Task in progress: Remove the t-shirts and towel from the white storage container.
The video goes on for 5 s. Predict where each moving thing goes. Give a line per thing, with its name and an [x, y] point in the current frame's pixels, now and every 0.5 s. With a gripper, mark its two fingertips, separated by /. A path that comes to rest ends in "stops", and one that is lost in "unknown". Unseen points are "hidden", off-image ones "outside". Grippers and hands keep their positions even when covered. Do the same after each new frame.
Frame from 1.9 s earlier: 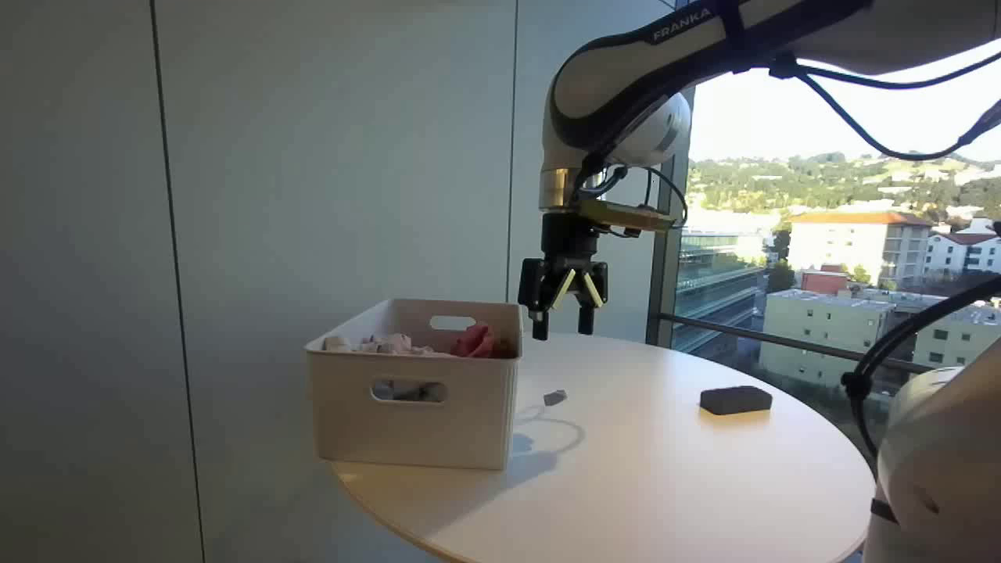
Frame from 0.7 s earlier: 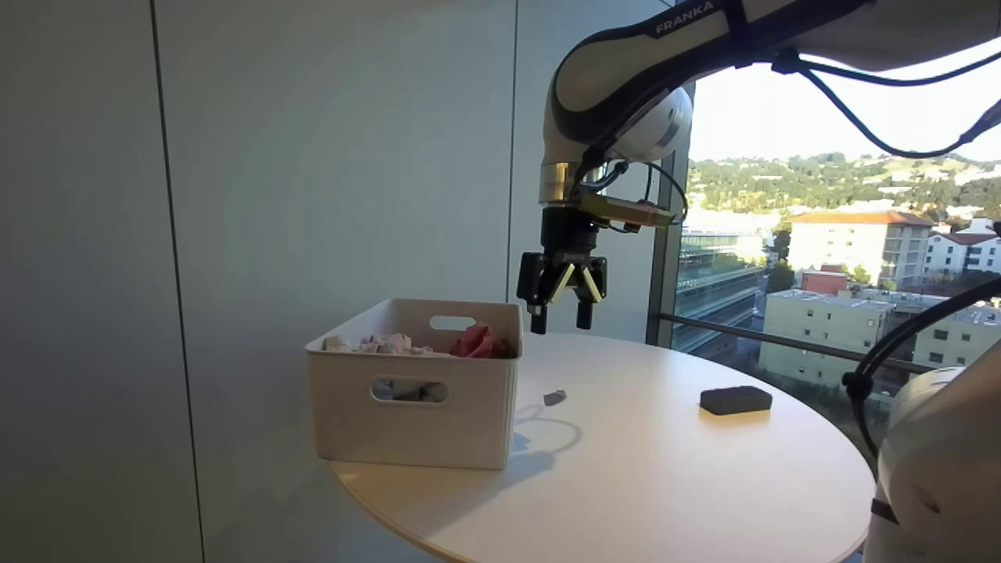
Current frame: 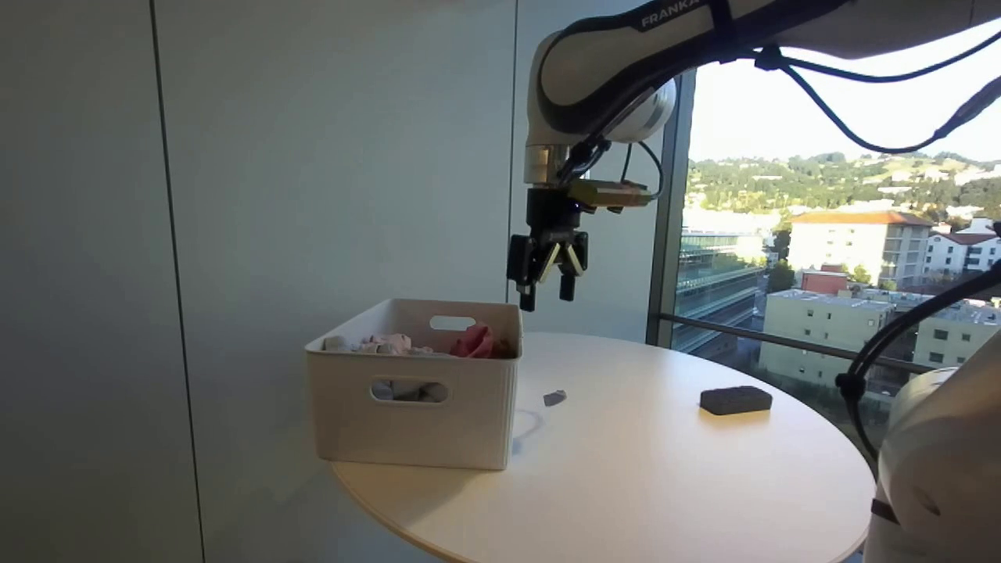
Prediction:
peach t-shirt: [407, 361] [407, 361] [407, 361] [407, 363] [407, 366] [405, 362] [412, 332] [427, 283] [479, 229] [596, 217] [635, 310]
off-white towel: [394, 372] [394, 372] [394, 372] [394, 373] [394, 375] [394, 373] [399, 354] [408, 322] [456, 285] [546, 260] [567, 314]
gripper: [566, 299]/[529, 309] [485, 266]/[460, 277] [423, 321]/[412, 337] [394, 357]/[390, 375] [403, 368]/[401, 380] [405, 368]/[404, 371] [394, 310]/[393, 314] [410, 216]/[407, 221] [485, 117]/[481, 122] [615, 77]/[608, 82] [641, 205]/[634, 211]

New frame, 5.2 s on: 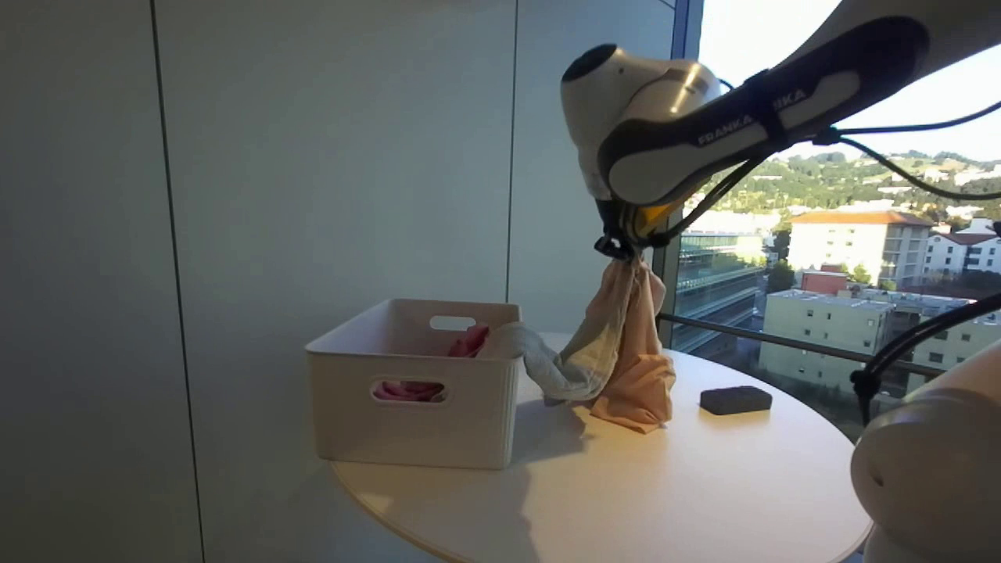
peach t-shirt: [633, 361] [631, 370] [628, 378] [626, 385] stops
off-white towel: [563, 349] [552, 346] [542, 344] [533, 342] [533, 342] [531, 333] [530, 345] [533, 372] [535, 385] stops
gripper: [640, 255]/[633, 262] [636, 327]/[626, 336] [600, 271]/[571, 291] [597, 201]/[557, 227] [586, 212]/[545, 231] [547, 210]/[505, 212] [525, 242]/[482, 236] [571, 260]/[529, 275] [573, 246]/[537, 269] [511, 266]/[487, 285] [450, 325]/[430, 340]

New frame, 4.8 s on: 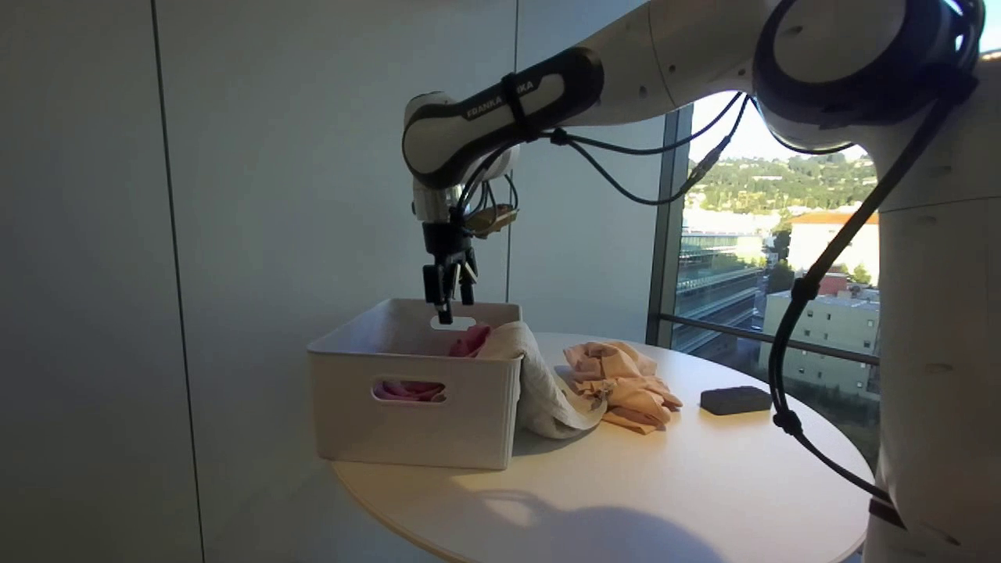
pink t-shirt: [440, 375] [440, 375] [440, 376] [440, 376] [440, 372] [435, 351] [466, 296] [541, 269] [612, 277] [608, 318] [604, 358]
gripper: [470, 302]/[450, 320] [436, 347]/[417, 359] [447, 382]/[430, 394] [446, 390]/[436, 398] [440, 381]/[437, 383] [429, 309]/[425, 311] [457, 218]/[453, 221] [540, 159]/[534, 162] [610, 215]/[603, 218] [602, 317]/[592, 320] [587, 296]/[555, 304]

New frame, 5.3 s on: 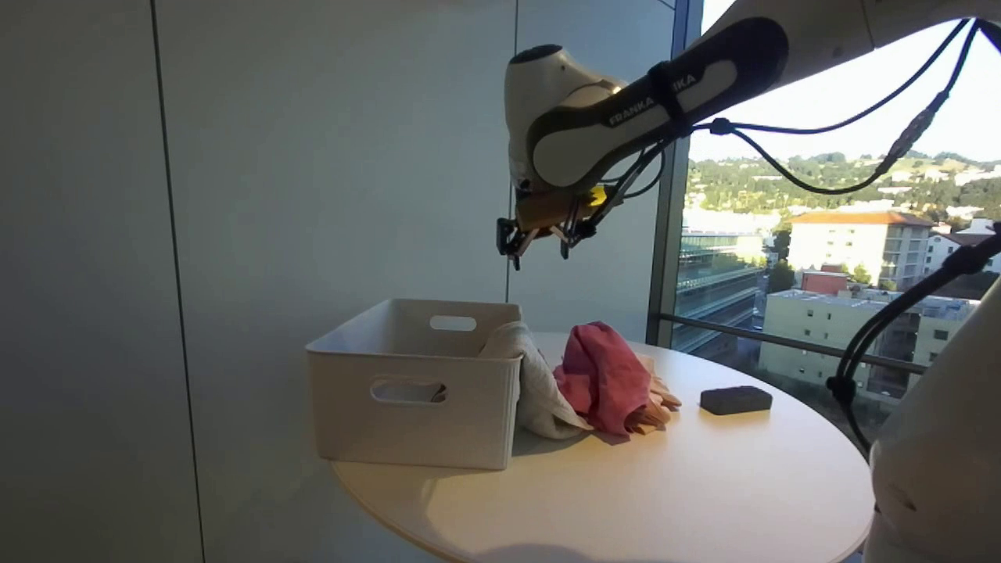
off-white towel: [532, 386] [532, 386] [532, 386] [532, 386] [532, 386] [532, 386] [532, 386] [525, 373] [511, 324] [565, 279] [605, 261]
pink t-shirt: [602, 380] [602, 380] [602, 380] [602, 380] [602, 380] [602, 380] [602, 380] [603, 381] [598, 384] [590, 387] [585, 391]
gripper: [563, 256]/[520, 267] [511, 261]/[468, 269] [532, 301]/[497, 316] [549, 311]/[530, 330] [530, 310]/[521, 326] [520, 321]/[517, 334] [513, 331]/[512, 339] [504, 328]/[504, 331] [490, 255]/[489, 258] [542, 170]/[538, 172] [628, 174]/[623, 176]

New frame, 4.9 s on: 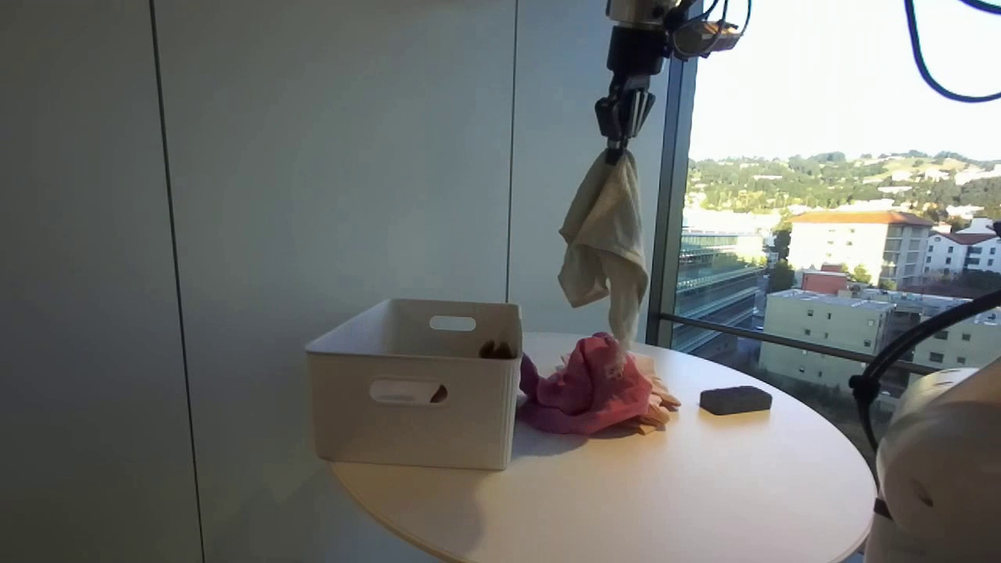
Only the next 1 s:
off-white towel: [605, 246] [602, 305] [599, 364]
gripper: [614, 161]/[610, 163] [592, 243]/[586, 245] [567, 322]/[560, 325]

